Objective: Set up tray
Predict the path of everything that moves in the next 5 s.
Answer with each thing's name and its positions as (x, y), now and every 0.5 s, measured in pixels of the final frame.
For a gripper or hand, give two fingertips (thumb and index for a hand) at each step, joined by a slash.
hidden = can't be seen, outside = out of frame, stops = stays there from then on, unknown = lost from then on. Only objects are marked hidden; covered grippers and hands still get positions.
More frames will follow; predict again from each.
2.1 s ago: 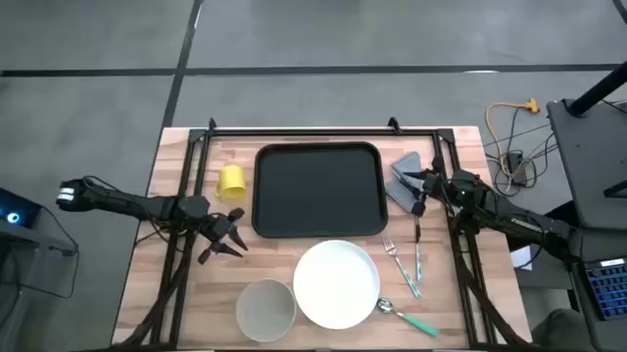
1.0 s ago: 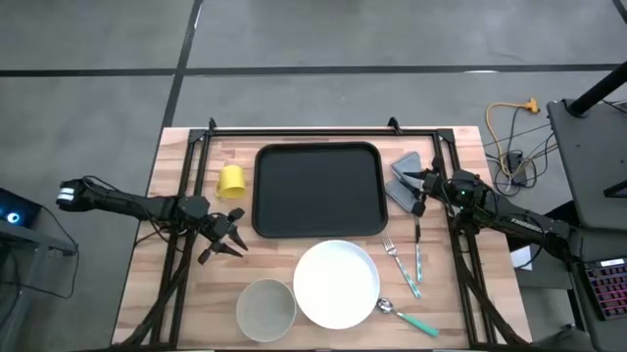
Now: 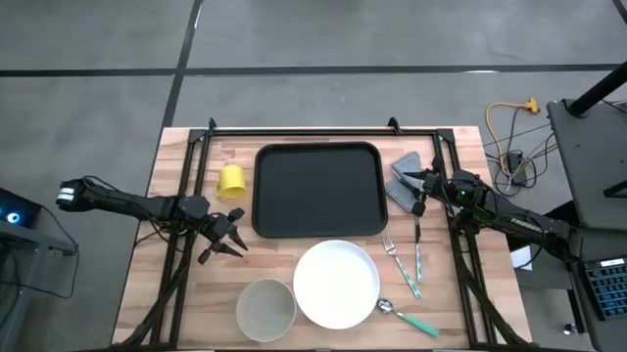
human hand: outside outside outside outside (50, 87)/(43, 96) (54, 173)/(46, 184) (44, 291)/(36, 303) outside outside outside outside

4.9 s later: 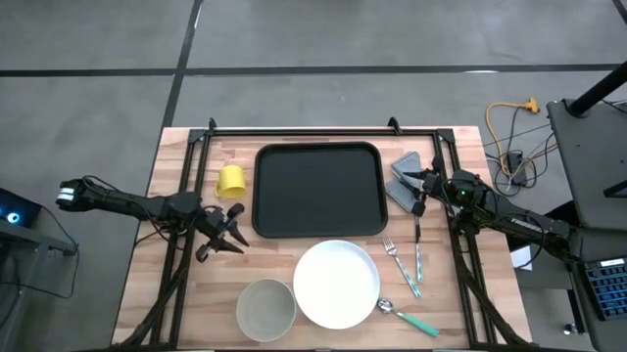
robot's left gripper: (248, 246)/(245, 251) (248, 243)/(244, 249) (248, 240)/(244, 246) (257, 242)/(252, 248) (261, 253)/(257, 260) (261, 256)/(257, 263) (266, 256)/(263, 263) (271, 245)/(271, 252) (255, 228)/(257, 234) (243, 220)/(244, 225) (238, 216)/(239, 221)

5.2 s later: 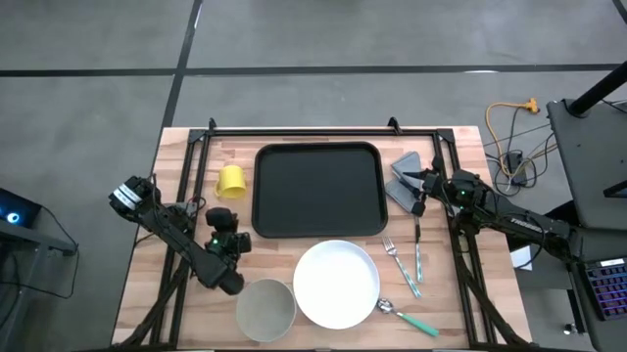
yellow mug: (231, 182) (231, 182) (231, 182) (231, 182) (232, 180) (232, 178) (233, 175) (237, 172) (243, 169) hidden hidden
robot's left gripper: (238, 216)/(239, 221) (234, 204)/(235, 208) (233, 196)/(234, 200) (234, 195)/(236, 199) (231, 187)/(233, 191) (240, 180)/(242, 184) (236, 173)/(238, 177) (241, 173)/(241, 173) (246, 162)/(246, 162) (243, 157)/(243, 157) (261, 154)/(261, 154)

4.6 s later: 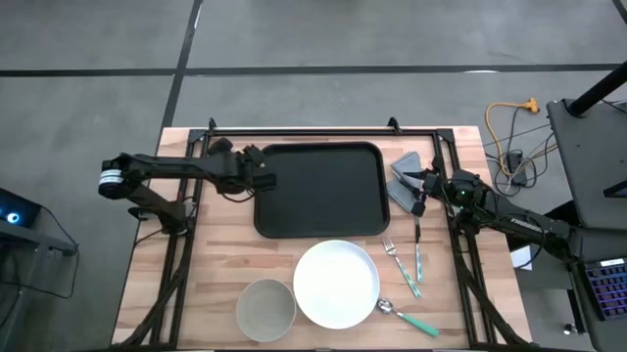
yellow mug: hidden hidden (281, 169) (281, 162) (276, 159) (271, 160) stops
robot's left gripper: (244, 157)/(244, 157) (263, 154)/(263, 154) (273, 154)/(273, 154) (271, 149)/(271, 149) (268, 148)/(268, 148) (264, 149)/(264, 149) (266, 149)/(266, 150) (265, 150)/(266, 150) (263, 147)/(267, 151) (265, 143)/(269, 146) (260, 140)/(265, 143)

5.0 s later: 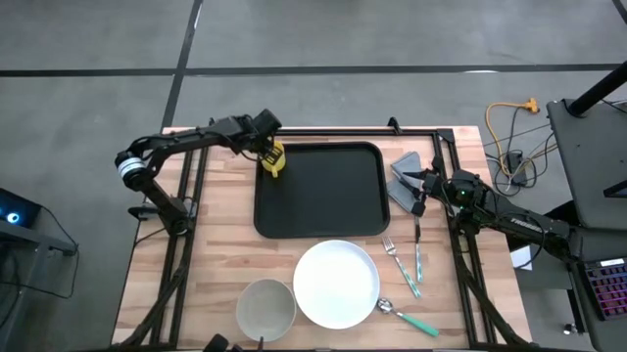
robot's left gripper: (260, 140)/(265, 143) (265, 134)/(270, 138) (284, 149)/(288, 154) (299, 186)/(301, 192) (305, 221)/(306, 228) (307, 251)/(307, 259) (314, 271)/(313, 279) (325, 303)/(322, 311) (320, 330)/(317, 338) (316, 327)/(313, 334) (318, 318)/(315, 324)

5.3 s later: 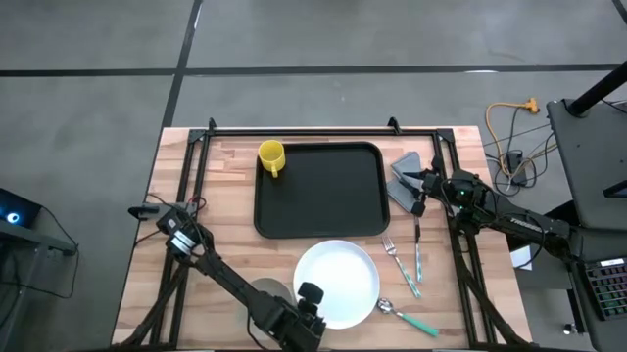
white plate: (336, 285) (336, 285) (337, 286) (338, 285) (343, 276) (348, 267) (349, 248) (341, 227) (320, 210) (306, 201) (300, 197)
robot's left gripper: (319, 316)/(315, 322) (318, 316)/(316, 319) (318, 320)/(318, 320) (320, 326)/(320, 326) (322, 318)/(322, 318) (326, 307)/(326, 307) (331, 287)/(331, 287) (329, 264)/(329, 264) (316, 246)/(316, 246) (302, 237)/(302, 238) (300, 230)/(300, 230)

